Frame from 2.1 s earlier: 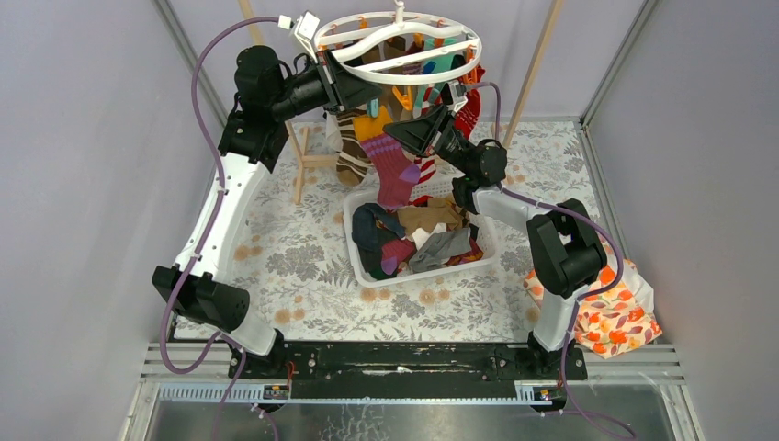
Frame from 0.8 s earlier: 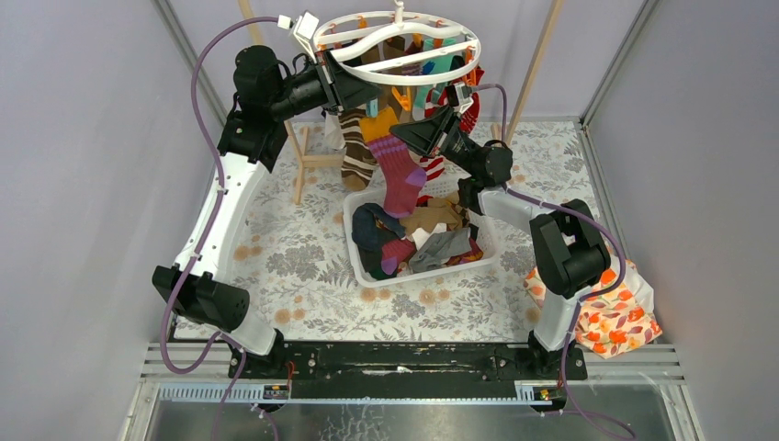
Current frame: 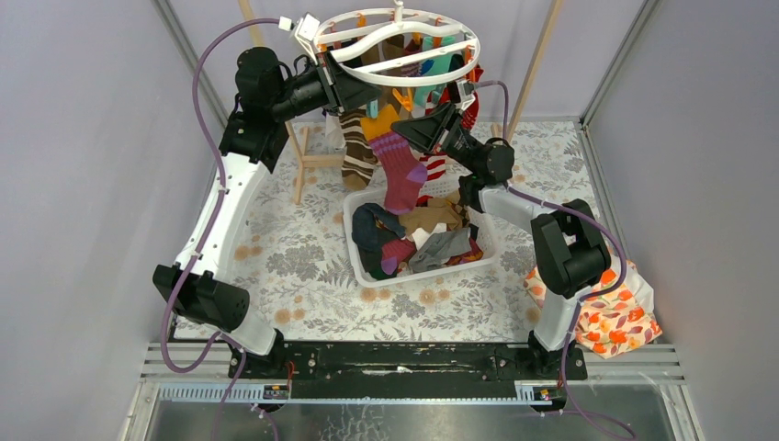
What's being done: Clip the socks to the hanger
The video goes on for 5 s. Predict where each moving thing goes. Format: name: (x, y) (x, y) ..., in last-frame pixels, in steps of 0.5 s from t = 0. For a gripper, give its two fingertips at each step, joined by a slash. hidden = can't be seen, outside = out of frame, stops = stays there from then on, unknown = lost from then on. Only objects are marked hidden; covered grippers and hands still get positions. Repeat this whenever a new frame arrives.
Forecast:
robot's right gripper: (391, 123)/(391, 123) (391, 124)/(391, 124) (391, 124)/(391, 124) (391, 123)/(391, 123) (391, 118)/(391, 118) (393, 112)/(393, 112) (393, 110)/(393, 110) (386, 112)/(386, 112) stops

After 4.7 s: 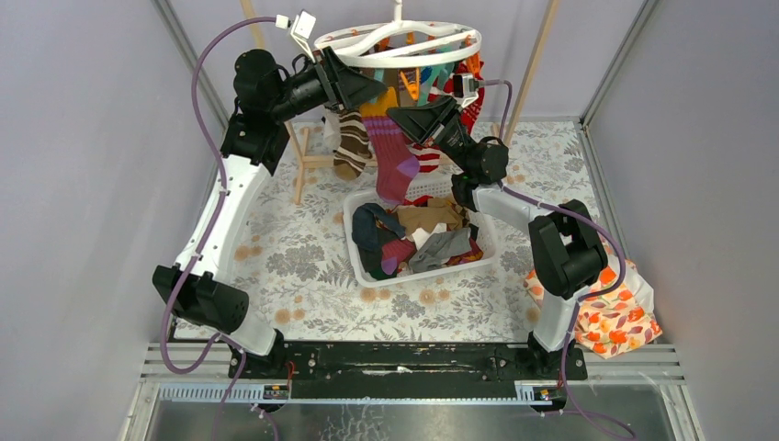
maroon sock with orange cuff: (391, 146) (392, 147) (391, 149) (375, 145) (374, 146) (372, 145) (369, 144) (373, 141) (373, 140) (366, 141) (364, 139)
robot's left gripper: (376, 84)/(386, 84) (366, 101)/(384, 103) (376, 130)/(378, 130) (370, 120)/(370, 120) (367, 118)/(367, 118) (365, 122)/(365, 122) (363, 123)/(363, 123) (356, 120)/(357, 120) (332, 115)/(355, 116) (356, 83)/(381, 85) (376, 85)/(396, 85)
robot's right gripper: (387, 108)/(387, 108) (387, 108)/(387, 108) (388, 111)/(386, 110) (424, 118)/(424, 117) (413, 97)/(420, 92) (391, 96)/(400, 90) (386, 94)/(394, 89) (392, 90)/(395, 89) (381, 98)/(385, 97) stops

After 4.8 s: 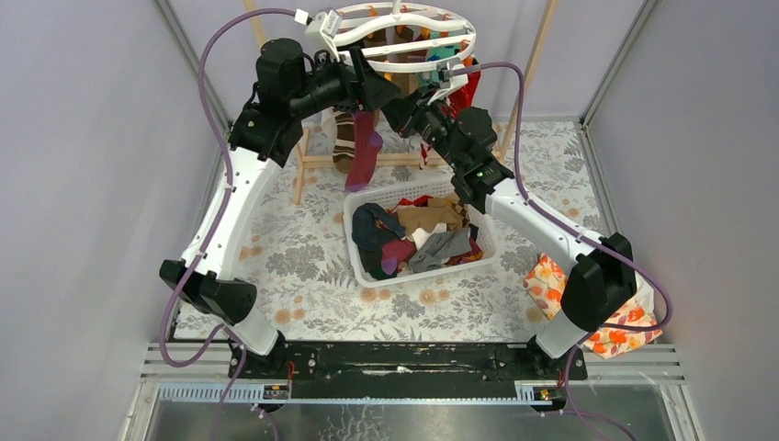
long tan sock: (430, 217) (430, 217) (430, 217) (430, 217) (430, 217) (428, 217) (426, 208) (425, 197) (403, 200) (403, 212) (404, 219)
robot's right gripper: (377, 97)/(381, 96) (377, 99)/(381, 98) (377, 99)/(382, 97) (397, 128)/(430, 123) (413, 211)/(440, 208) (421, 223)/(444, 227) (434, 206)/(434, 206) (445, 172)/(446, 172) (416, 186)/(417, 186) (416, 210)/(427, 212) (423, 213)/(446, 203)

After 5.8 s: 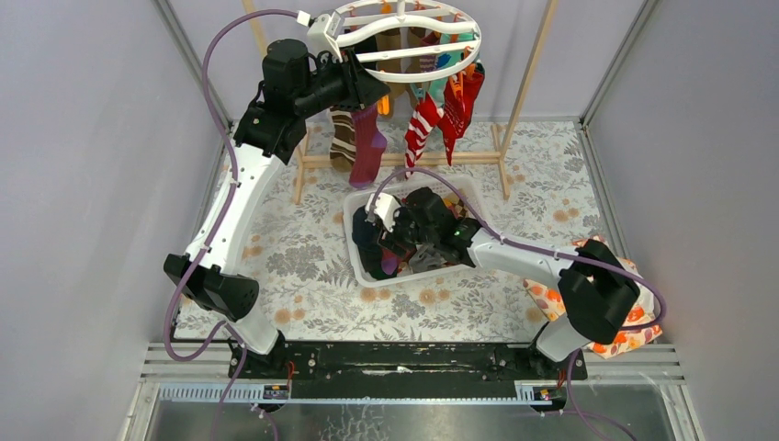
long tan sock: hidden hidden hidden hidden hidden hidden hidden hidden (406, 215) (400, 197) (390, 195)
robot's right gripper: (381, 245)/(390, 222) (389, 229)/(392, 223) (384, 233)/(393, 213) (387, 243)/(394, 225) (389, 229)/(390, 227) (385, 229)/(391, 216) (385, 237)/(394, 218) (392, 225)/(393, 223) (402, 198)/(402, 198) (394, 175)/(394, 175) (396, 143)/(396, 143)

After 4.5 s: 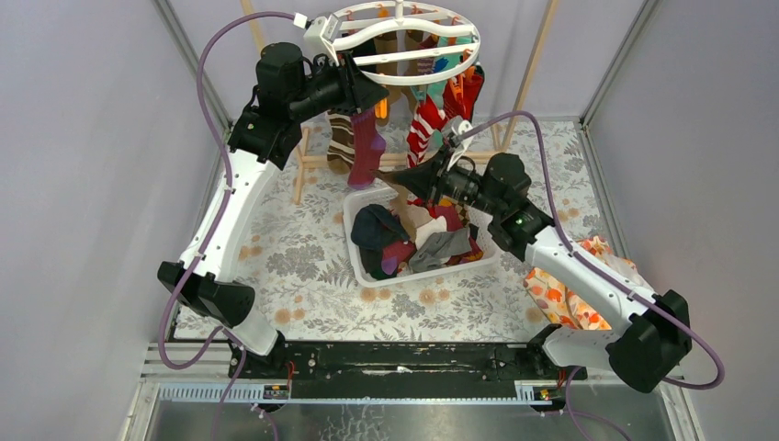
long tan sock: (400, 197) (390, 195) (390, 185) (402, 179) (394, 180) (400, 177) (398, 176) stops
robot's right gripper: (394, 175)/(394, 175) (396, 143)/(396, 143) (395, 135)/(395, 135) (406, 127)/(406, 127) (394, 140)/(394, 140) (399, 130)/(399, 130) (398, 126)/(398, 126) (398, 121)/(398, 121) (402, 135)/(402, 135) (401, 128)/(401, 128) (398, 120)/(398, 120)

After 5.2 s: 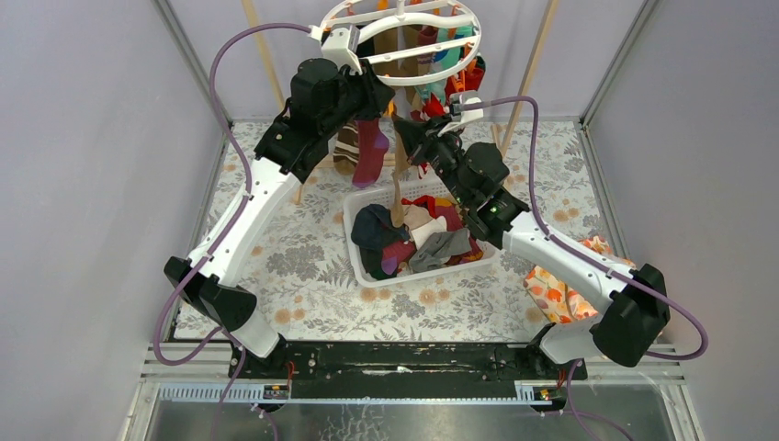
long tan sock: (398, 168) (397, 171) (397, 169) (396, 171) (391, 170) (387, 169) (388, 167) (398, 171) (395, 168) (397, 164) (396, 152)
robot's left gripper: (384, 91)/(392, 91) (384, 88)/(392, 88) (384, 88)/(392, 88) (385, 89)/(393, 89) (385, 91)/(393, 91) (385, 92)/(393, 92) (384, 92)/(392, 92) (383, 91)/(391, 92) (383, 91)/(391, 92) (380, 91)/(391, 92) (352, 91)/(392, 97)

